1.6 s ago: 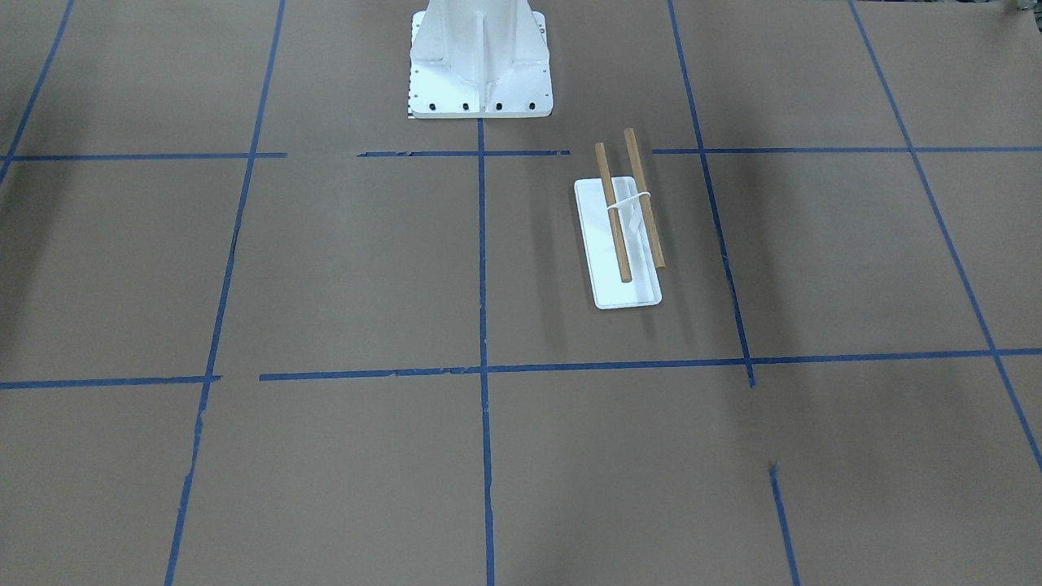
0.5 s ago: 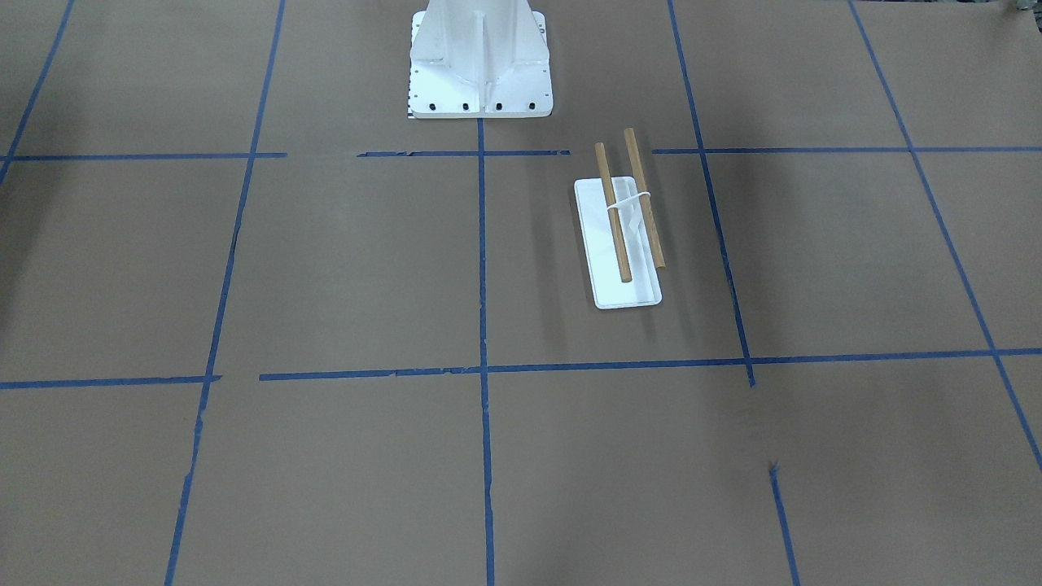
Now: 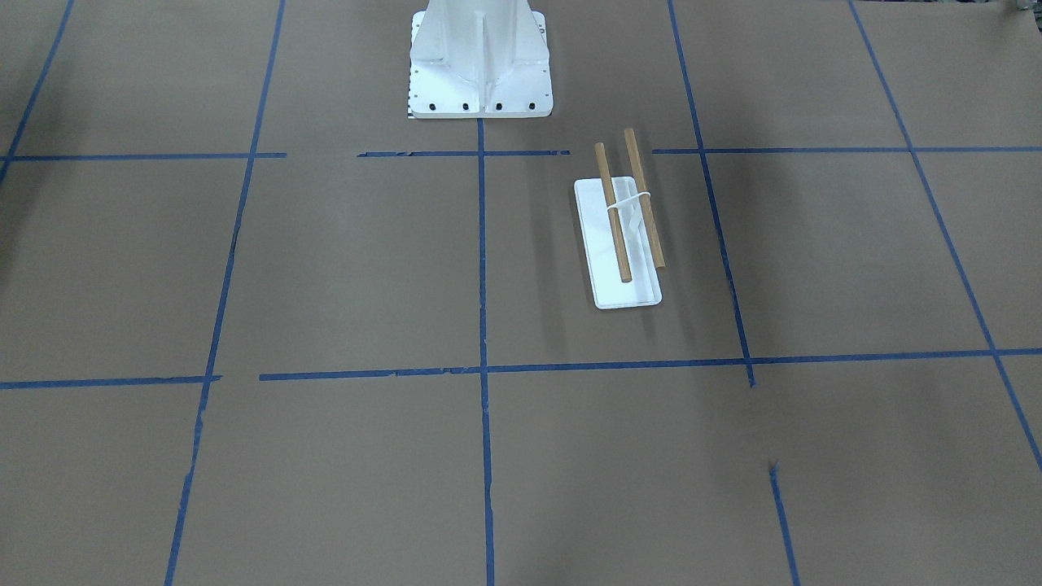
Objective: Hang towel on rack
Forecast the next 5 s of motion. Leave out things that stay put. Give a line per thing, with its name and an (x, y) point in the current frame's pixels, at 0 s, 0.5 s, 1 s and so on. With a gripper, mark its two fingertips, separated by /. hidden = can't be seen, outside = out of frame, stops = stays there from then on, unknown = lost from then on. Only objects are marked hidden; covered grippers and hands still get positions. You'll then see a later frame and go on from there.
purple towel: hidden hidden hidden hidden hidden hidden (7, 339) (186, 331) (287, 290) (377, 246) (449, 209)
robot's left gripper: outside outside outside outside outside outside outside/(1036, 270) (961, 315)/(902, 303) (757, 298)/(711, 292) (604, 240)/(566, 242) (527, 196)/(487, 201)
robot's right gripper: outside outside outside outside outside outside outside (151, 290)/(143, 293) (368, 227)/(362, 230) (433, 167)/(427, 171) (450, 154)/(443, 158)

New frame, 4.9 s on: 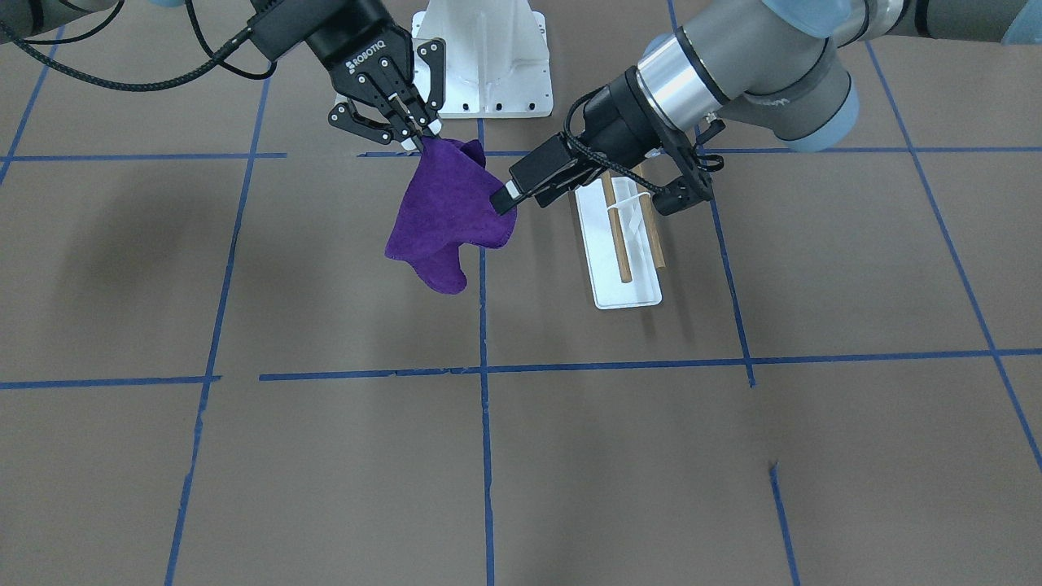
purple towel: (448, 212) (454, 201) (461, 191) (478, 209) (498, 232) (509, 247) (505, 244) (501, 237) (489, 208) (516, 198) (572, 203)
robot's left gripper: (535, 200)/(495, 205) (515, 197)/(477, 203) (497, 199)/(475, 203) (486, 200)/(485, 200) (487, 201)/(487, 201) (490, 203)/(490, 203) (489, 202)/(488, 202) (483, 200)/(482, 200) (467, 174)/(466, 173) (520, 149)/(519, 148) (607, 170)/(607, 170)
robot's right gripper: (445, 156)/(439, 160) (460, 141)/(454, 145) (461, 132)/(455, 136) (459, 133)/(453, 137) (466, 122)/(448, 136) (477, 86)/(414, 131) (392, 42)/(322, 76) (285, 67)/(203, 77) (203, 87)/(112, 92) (103, 119)/(6, 129) (34, 159)/outside

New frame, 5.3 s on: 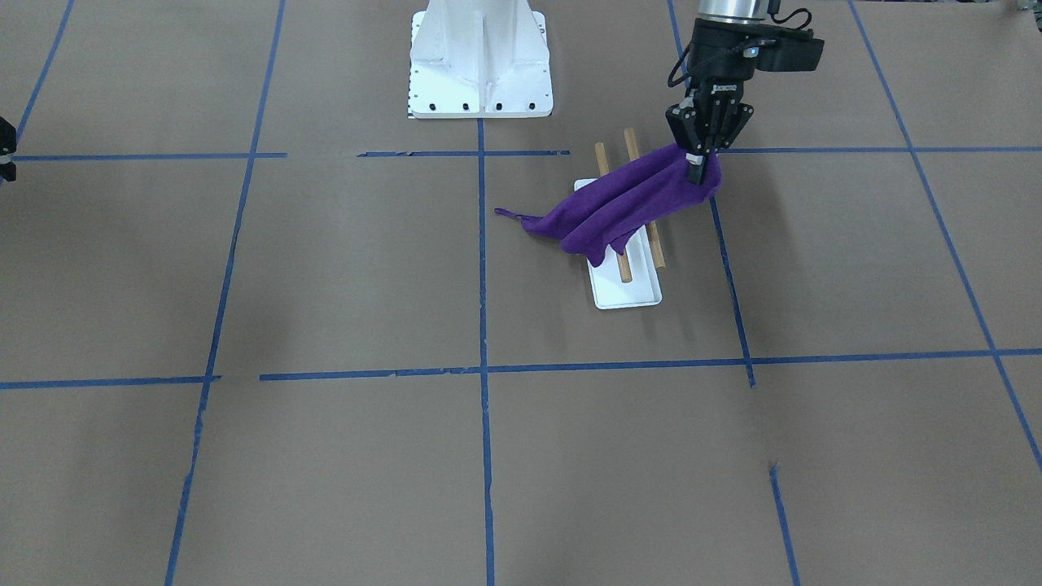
purple towel: (627, 202) (621, 210) (615, 218) stops
robot's left gripper: (692, 183)/(691, 183) (759, 196)/(758, 196) (779, 201)/(752, 209) (813, 196)/(751, 207) (906, 223)/(833, 226) outside/(969, 248) outside outside outside stops
robot's right gripper: (4, 170)/outside outside outside outside outside outside outside outside outside outside outside

